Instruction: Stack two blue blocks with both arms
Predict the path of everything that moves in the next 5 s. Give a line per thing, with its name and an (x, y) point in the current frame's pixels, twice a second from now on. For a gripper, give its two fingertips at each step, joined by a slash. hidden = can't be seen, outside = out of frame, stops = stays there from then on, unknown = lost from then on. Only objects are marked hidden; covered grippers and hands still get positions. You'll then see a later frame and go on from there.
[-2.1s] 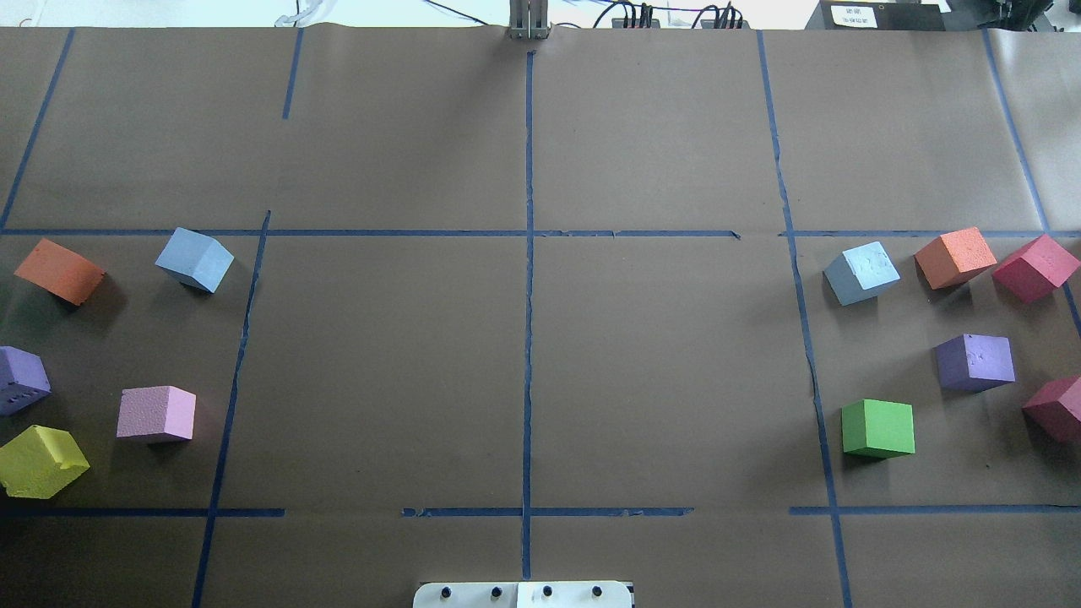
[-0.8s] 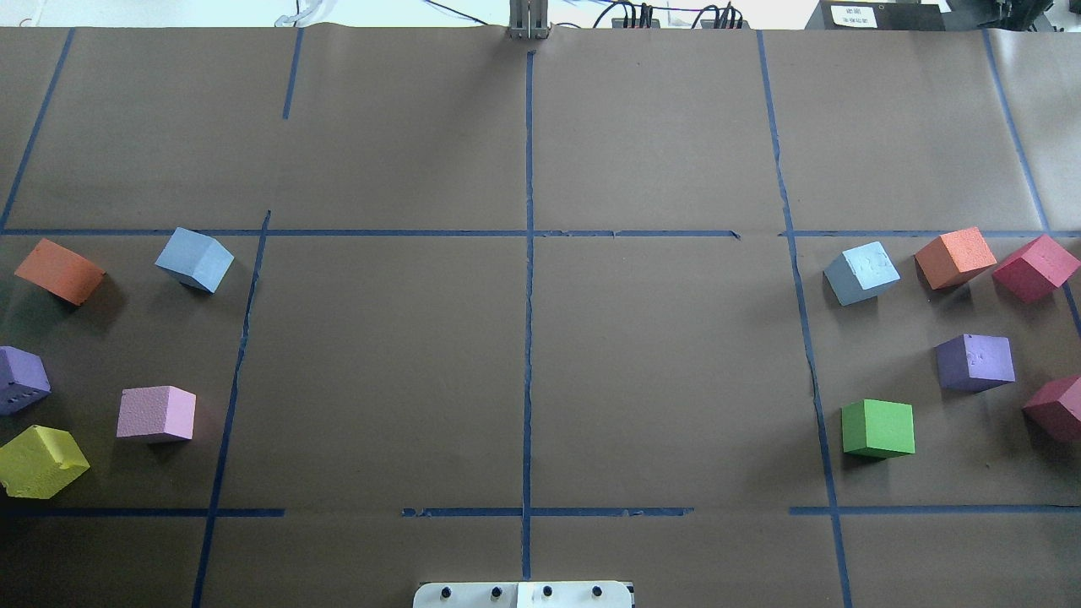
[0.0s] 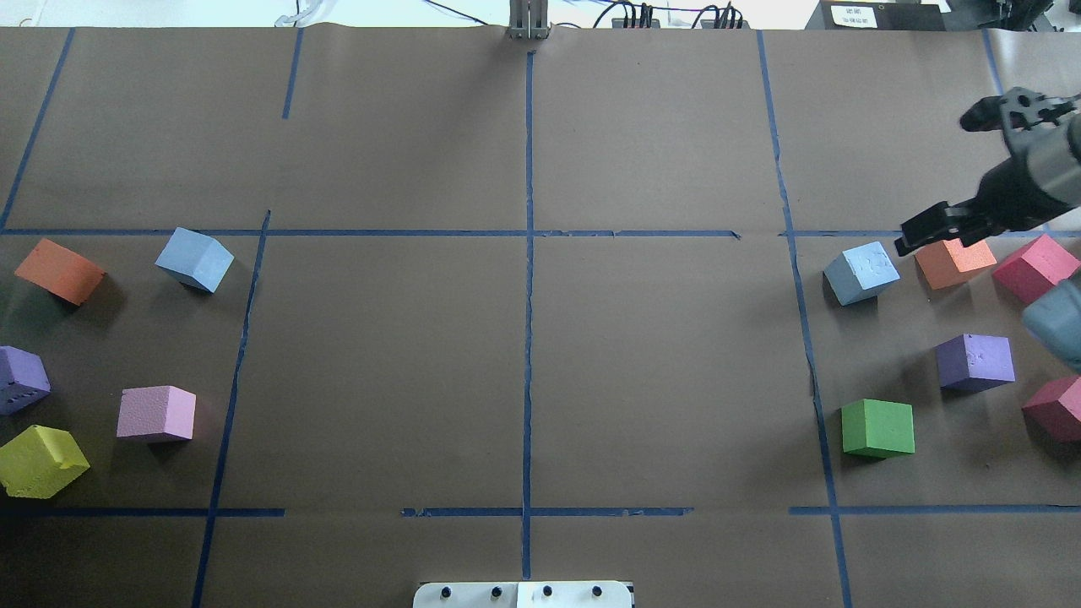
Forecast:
light blue block: (861, 274) (861, 274) (861, 274) (842, 275) (735, 280) (629, 286) (532, 292) (529, 303) stops
robot's right gripper: (909, 249)/(968, 241) (837, 254)/(893, 237) (825, 270)/(876, 249) (833, 278)/(868, 262) (753, 245)/(787, 235) (564, 242)/(604, 243) (515, 290)/(552, 291) (514, 298)/(550, 299) (512, 304)/(550, 304) (496, 300)/(558, 297) (573, 262)/(642, 262)

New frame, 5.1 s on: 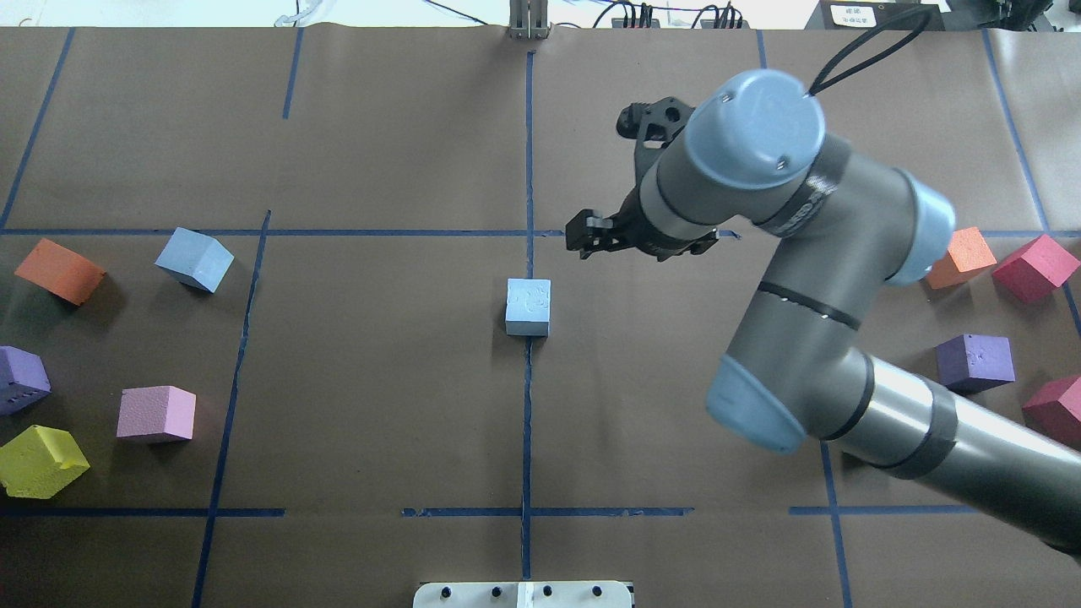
light blue block: (194, 260) (194, 260) (194, 260) (194, 260) (194, 260) (194, 260) (194, 260) (222, 242) (394, 249) (504, 274) (528, 281)
robot's left gripper: outside (65, 234)/(118, 253) (157, 231)/(210, 254) (177, 237)/(231, 258) (171, 239)/(225, 259) (170, 246)/(223, 265) (176, 250)/(226, 267) (206, 243)/(239, 253) (370, 246)/(408, 248) (508, 279)/(547, 281) (506, 279)/(545, 281)
robot's right gripper: (590, 250)/(659, 253) (760, 209)/(829, 213) (857, 243)/(925, 238) (867, 252)/(934, 244) (864, 250)/(931, 243) (863, 250)/(930, 243) (863, 250)/(930, 243) (864, 250)/(931, 242) (891, 246)/(959, 239) (927, 242)/(996, 237) (934, 243)/(1002, 239)

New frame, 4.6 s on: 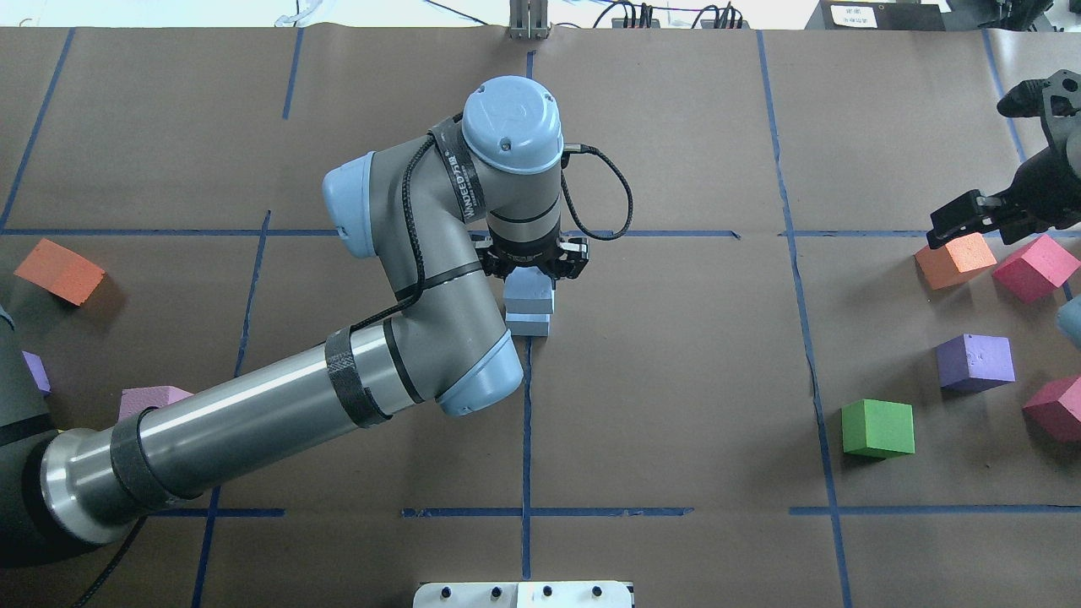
robot's left gripper: (512, 281)/(551, 283) (505, 280)/(543, 280) (507, 280)/(545, 280) (509, 289)/(547, 290) (506, 291)/(552, 292) (499, 280)/(565, 281) (431, 220)/(507, 217) (225, 184)/(299, 195) outside/(6, 199) outside outside
robot's right gripper: (932, 242)/(1000, 237) (934, 243)/(1003, 239) (934, 244)/(1003, 240) (933, 244)/(1002, 240) (932, 244)/(1001, 240) (932, 244)/(1001, 240) (934, 243)/(1003, 239) (978, 216)/(1048, 212) (1072, 190)/outside outside outside

